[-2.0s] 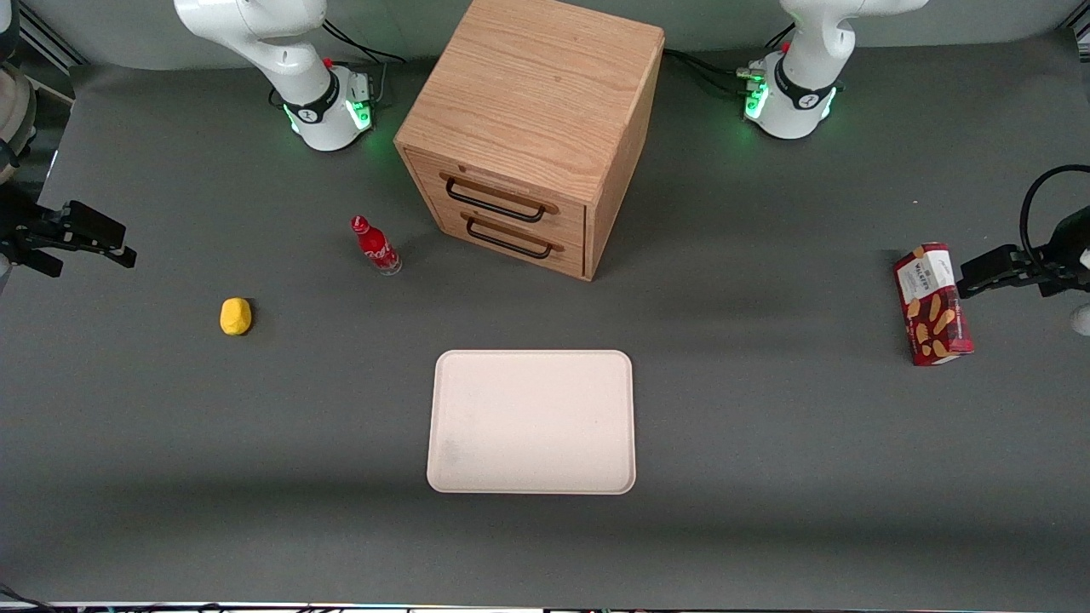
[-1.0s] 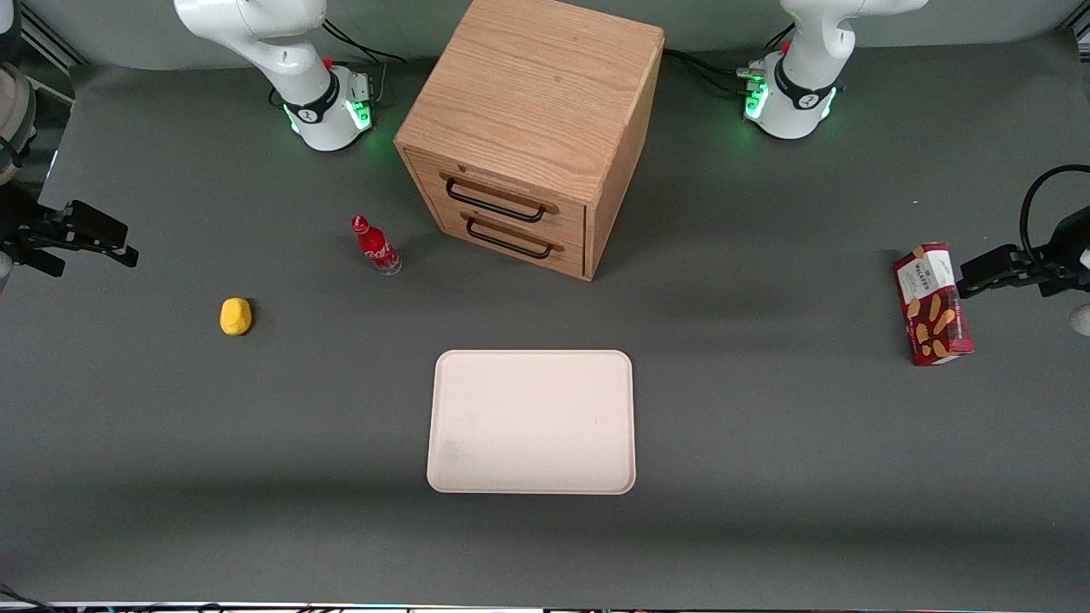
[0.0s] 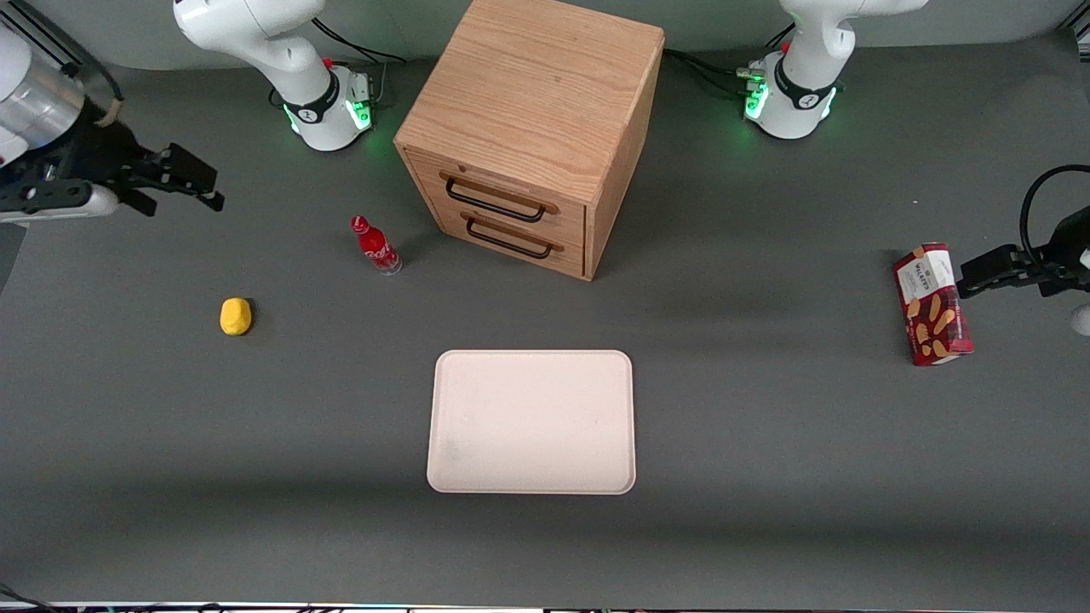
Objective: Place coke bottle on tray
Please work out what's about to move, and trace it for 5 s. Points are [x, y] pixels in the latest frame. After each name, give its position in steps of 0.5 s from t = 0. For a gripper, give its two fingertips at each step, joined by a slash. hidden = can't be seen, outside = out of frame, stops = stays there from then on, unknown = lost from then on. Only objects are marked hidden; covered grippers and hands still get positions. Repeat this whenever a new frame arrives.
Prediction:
gripper: [157, 211]/[219, 207] [221, 176]/[283, 174] [239, 156]/[298, 152] [268, 154]/[326, 151] [286, 172]/[341, 170] [310, 196]/[362, 192] [331, 212]/[380, 207] [339, 227]/[386, 223] [342, 235]/[388, 231] [343, 237]/[389, 233] [352, 238]/[379, 236]

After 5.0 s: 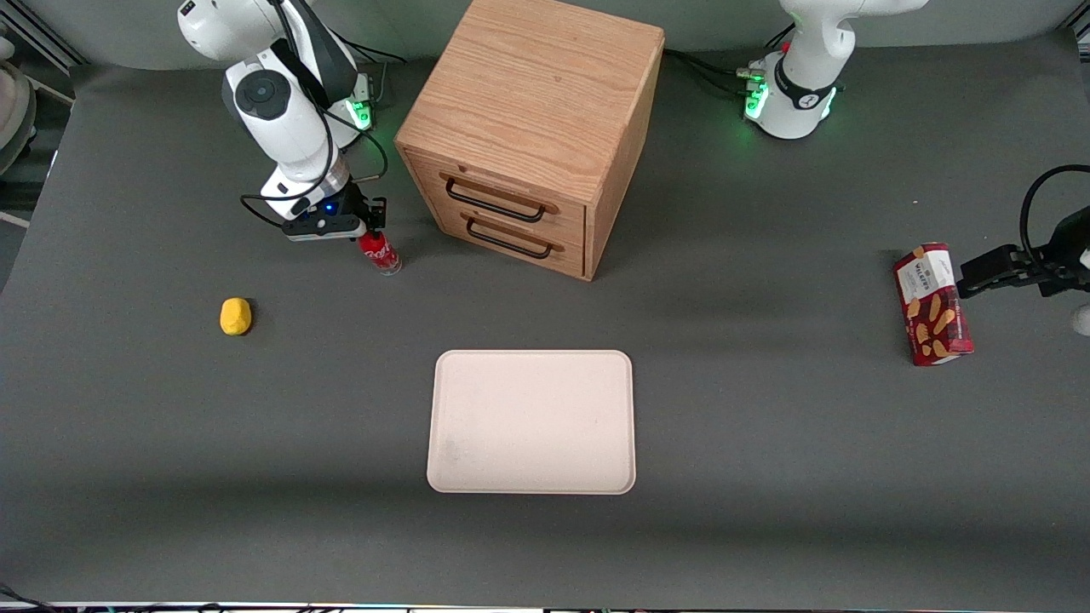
red coke bottle: [376, 247] [370, 245] [356, 241] [333, 229] [321, 217] [315, 216] [354, 287] [391, 346] [423, 375] [433, 390] [442, 409]
gripper: [353, 238]/[379, 236] [357, 238]/[372, 237] [340, 232]/[356, 231] [296, 209]/[315, 210] [260, 167]/[281, 167] [280, 201]/[301, 201] [319, 283]/[340, 284] [358, 340]/[379, 340] [390, 369]/[411, 369] [402, 385]/[422, 385] [417, 410]/[435, 411]

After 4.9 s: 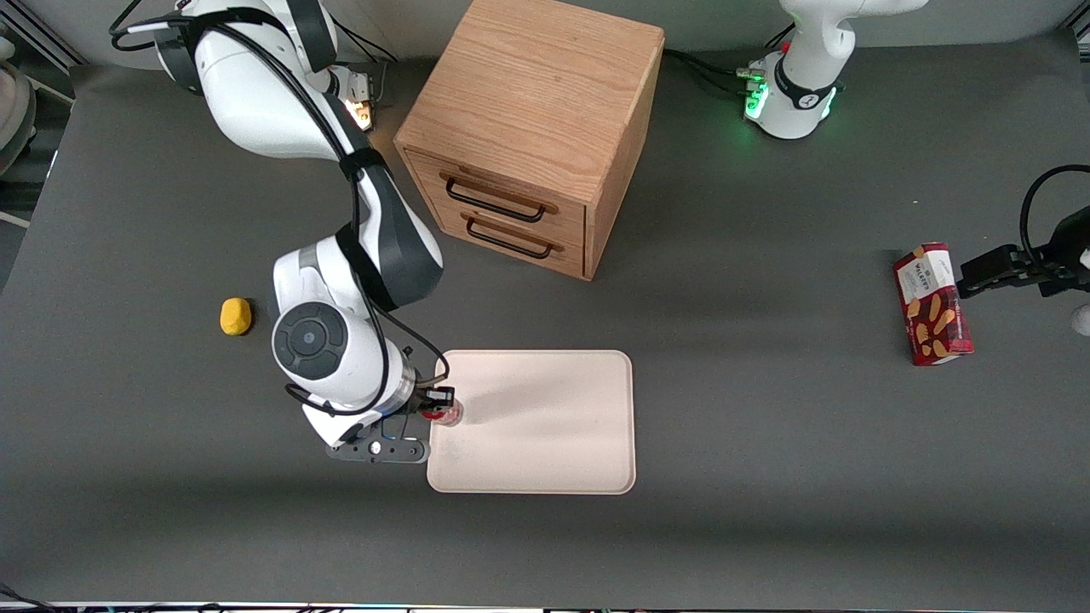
gripper: [416, 407]/[434, 408] [422, 416]/[439, 416] [426, 417]/[444, 418] [408, 417]/[459, 419] [383, 368]/[441, 373] [342, 281]/[408, 285] [253, 241]/[318, 248] [160, 214]/[224, 214] [123, 226]/[186, 225] [100, 252]/[163, 248] [91, 254]/[157, 250]

